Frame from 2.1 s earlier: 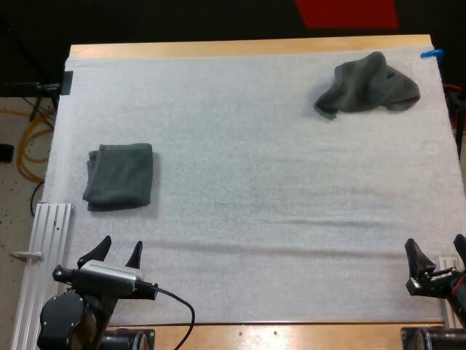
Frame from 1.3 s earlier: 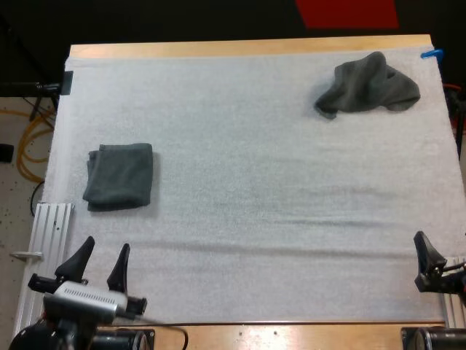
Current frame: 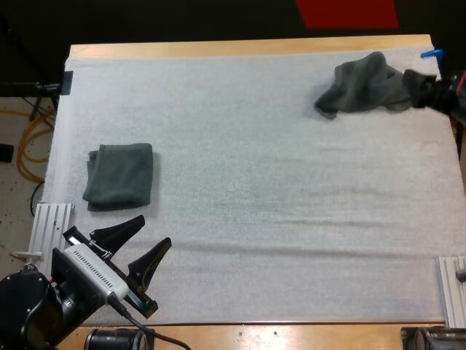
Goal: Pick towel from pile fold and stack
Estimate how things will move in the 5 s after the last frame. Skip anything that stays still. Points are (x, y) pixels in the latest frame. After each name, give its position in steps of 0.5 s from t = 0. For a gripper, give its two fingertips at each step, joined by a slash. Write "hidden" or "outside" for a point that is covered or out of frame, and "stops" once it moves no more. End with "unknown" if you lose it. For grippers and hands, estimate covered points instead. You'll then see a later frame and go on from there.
dark gray towel: (367, 87) (367, 87) (367, 87) (367, 87) (365, 85) (381, 65) (377, 115) (313, 184) (270, 167) (258, 148) (257, 146)
robot's left gripper: (142, 226)/(165, 246) (142, 226)/(165, 245) (142, 226)/(165, 245) (142, 227)/(165, 244) (142, 227)/(165, 244) (142, 227)/(165, 244) (142, 227)/(165, 244) (144, 230)/(166, 247) (146, 236)/(167, 252) (147, 242)/(168, 256) (147, 243)/(168, 257)
robot's right gripper: (410, 78)/(459, 63) (407, 68)/(451, 63) (380, 92)/(417, 95) (378, 89)/(404, 97) (382, 91)/(383, 91) (392, 30)/(392, 30) (391, 74)/(392, 73) (315, 157)/(316, 157) (277, 135)/(277, 135) (274, 89)/(305, 76) (288, 121)/(321, 103)

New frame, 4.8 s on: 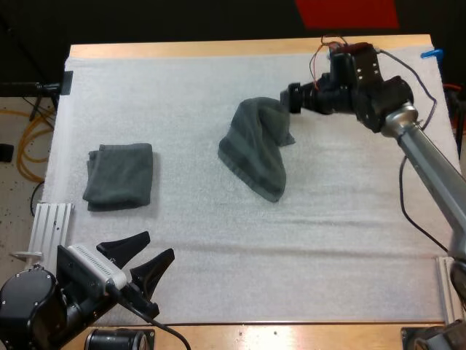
dark gray towel: (257, 146) (257, 146) (257, 146) (257, 146) (256, 145) (257, 147) (266, 162) (256, 152) (247, 142) (252, 153) (265, 178)
robot's left gripper: (147, 242)/(168, 256) (139, 250)/(162, 260) (137, 253)/(161, 262) (139, 254)/(162, 263) (139, 254)/(162, 263) (139, 254)/(162, 263) (139, 254)/(163, 263) (153, 245)/(174, 253) stops
robot's right gripper: (287, 101)/(321, 86) (293, 153)/(323, 136) (279, 202)/(306, 189) (263, 200)/(291, 200) (262, 193)/(282, 195) (277, 194)/(278, 194) (301, 206)/(301, 205) (332, 224)/(333, 223) (260, 117)/(261, 117) (265, 139)/(266, 139) (335, 217)/(335, 217)

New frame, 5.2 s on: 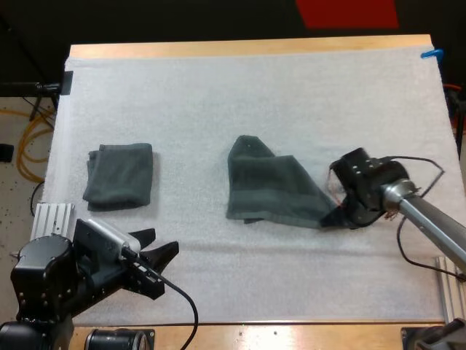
dark gray towel: (271, 188) (273, 187) (273, 187) (273, 187) (273, 187) (273, 187) (273, 187) (275, 187) (277, 174) (272, 185) (274, 204)
robot's left gripper: (154, 235)/(175, 245) (168, 199)/(189, 206) (225, 199)/(247, 211) (236, 202)/(256, 213) (233, 203)/(252, 215) (236, 207)/(252, 217) (247, 202)/(247, 203) (251, 194)/(251, 194) (233, 164)/(233, 165) (212, 176)/(212, 176) (209, 185)/(210, 185)
robot's right gripper: (353, 220)/(354, 220) (356, 213)/(357, 213) (356, 213)/(357, 213) (356, 213)/(356, 213) (356, 213)/(356, 213) (356, 213)/(356, 213) (356, 213)/(356, 213) (356, 211)/(357, 210) (356, 131)/(357, 130) (342, 147)/(343, 146) (336, 171)/(337, 171)

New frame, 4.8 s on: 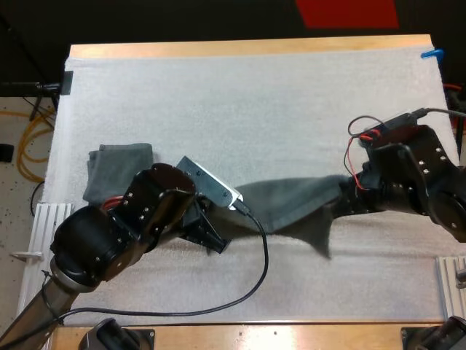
dark gray towel: (277, 208) (269, 197) (261, 187) (261, 187) (261, 187) (261, 187) (261, 187) (261, 187) (261, 187) (261, 187) (260, 182)
robot's left gripper: (210, 200)/(211, 201) (208, 146)/(209, 146) (204, 138)/(205, 139) (205, 142)/(206, 142) (207, 117)/(218, 118) (196, 97)/(209, 98) (175, 129)/(188, 131) (169, 160)/(183, 161) stops
robot's right gripper: (345, 180)/(345, 179) (324, 140)/(325, 139) (324, 132)/(325, 131) (323, 134)/(324, 134) (312, 114)/(333, 112) (331, 89)/(332, 89) (314, 126)/(314, 126) (295, 157)/(295, 157) (278, 142)/(278, 142) (276, 149)/(276, 149) (268, 111)/(268, 111)

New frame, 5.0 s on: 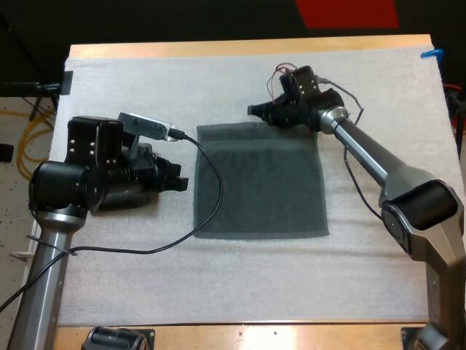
robot's left gripper: (169, 162)/(183, 163) (166, 162)/(180, 164) (143, 182)/(159, 186) (109, 224)/(146, 232) (105, 244)/(143, 251) (112, 248)/(149, 254) (113, 247)/(149, 252) (113, 247)/(149, 252) (113, 247)/(149, 252) (133, 224)/(166, 228) (166, 215)/(195, 214)
robot's right gripper: (268, 111)/(268, 111) (279, 61)/(281, 60) (294, 87)/(334, 64) (343, 149)/(388, 125) (361, 228)/(404, 215) (338, 237)/(374, 232) (323, 221)/(349, 227) (313, 220)/(335, 228) (317, 226)/(327, 231) (327, 226)/(327, 226) (327, 226)/(328, 226)

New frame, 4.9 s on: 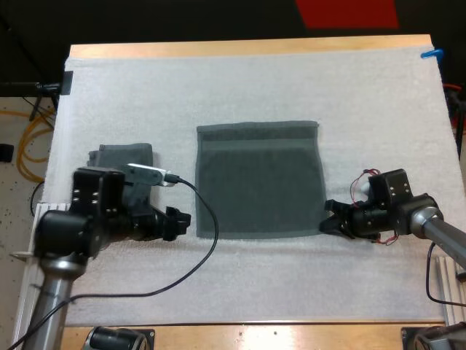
dark gray towel: (261, 182) (261, 182) (261, 182) (261, 182) (261, 182) (262, 186) (264, 197) (263, 195) (262, 185) (262, 178) (262, 173)
robot's left gripper: (162, 212)/(191, 212) (184, 224)/(210, 219) (192, 226)/(216, 220) (203, 228)/(224, 219) (215, 228)/(229, 222) (214, 239)/(214, 239) (212, 253)/(212, 253) (224, 227)/(224, 227) (228, 195)/(228, 195) (225, 171)/(225, 171) (211, 159)/(211, 159)
robot's right gripper: (327, 226)/(328, 226) (327, 226)/(328, 226) (327, 227)/(328, 227) (328, 227)/(328, 228) (328, 227)/(328, 228) (326, 231)/(327, 231) (333, 235)/(334, 235) (323, 216)/(324, 217) (311, 185)/(312, 186) (312, 159)/(312, 160) (326, 150)/(327, 150)

